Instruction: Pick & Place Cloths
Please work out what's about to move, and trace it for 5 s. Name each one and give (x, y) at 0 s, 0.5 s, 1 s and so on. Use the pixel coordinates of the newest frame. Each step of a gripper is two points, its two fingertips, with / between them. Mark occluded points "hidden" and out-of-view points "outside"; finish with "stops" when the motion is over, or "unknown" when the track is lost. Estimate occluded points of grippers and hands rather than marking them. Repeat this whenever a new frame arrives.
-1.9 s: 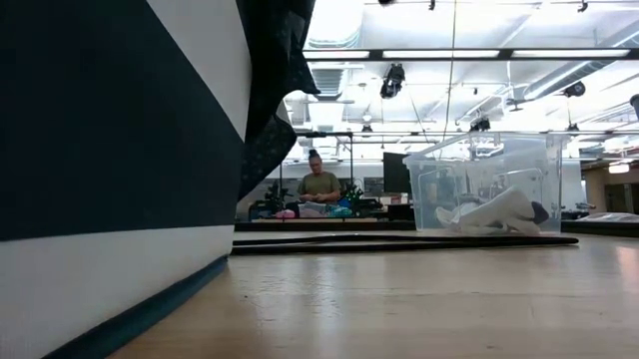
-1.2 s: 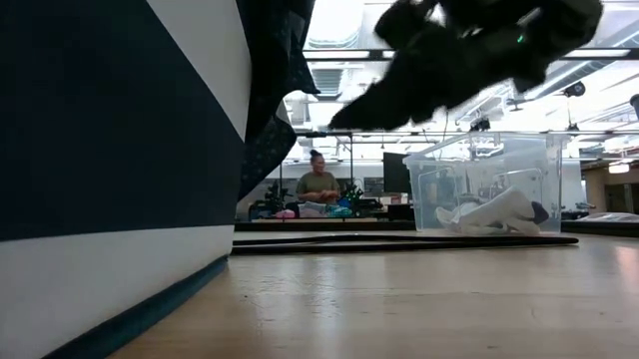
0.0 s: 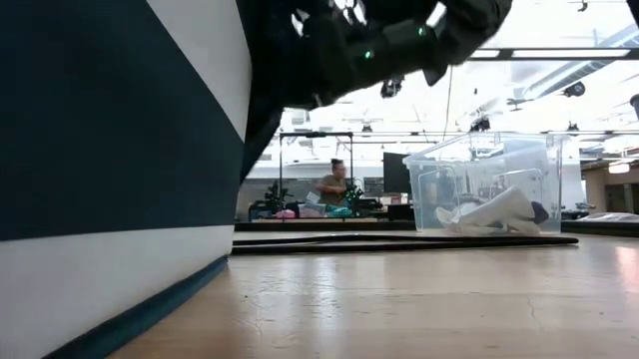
dark dotted cloth: (272, 66) (270, 60) (268, 56) stops
robot's left gripper: outside (138, 15)/outside (138, 40)/(134, 24) (126, 27)/(114, 9) (137, 78)/(136, 65) (138, 89)/(128, 75) (143, 95)/(131, 82) (145, 86)/(133, 74) stops
robot's right gripper: (240, 101)/(241, 101) (253, 20)/(253, 20) outside outside outside outside outside outside outside outside outside

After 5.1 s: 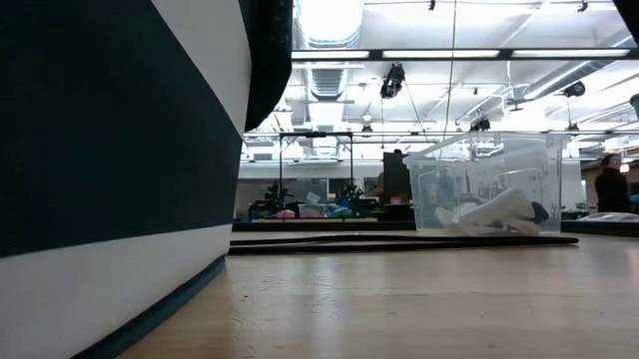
dark dotted cloth: (268, 54) (276, 54) (296, 56) stops
navy and white striped basket: (117, 170) (121, 170) (132, 174) stops
robot's right gripper: outside outside outside outside outside outside (376, 80)/(374, 82) (330, 134)/(330, 134) (319, 147)/(319, 147) (334, 115)/(334, 115) (333, 111)/(333, 111)

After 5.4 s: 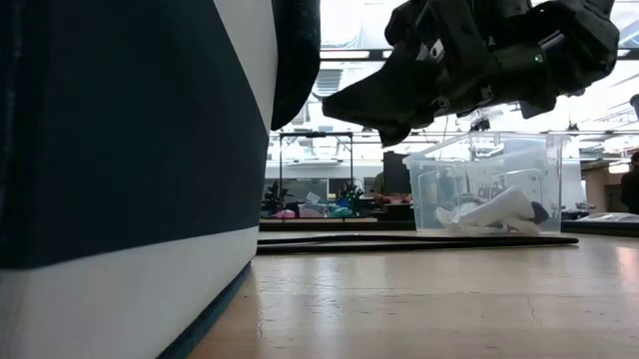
dark dotted cloth: (297, 56) (296, 56) (296, 54) (295, 24) hidden hidden hidden hidden hidden hidden hidden
robot's right gripper: (326, 108)/(325, 111) (303, 89)/(303, 107) (289, 79)/(294, 93) (290, 40)/(290, 40) outside outside outside outside outside outside outside

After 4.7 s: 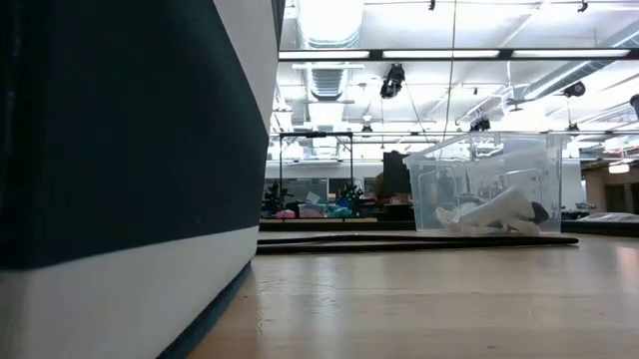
robot's right gripper: outside outside (447, 61)/(447, 61) (464, 97)/(464, 97) (466, 87)/(466, 87) (466, 74)/(466, 74) stops

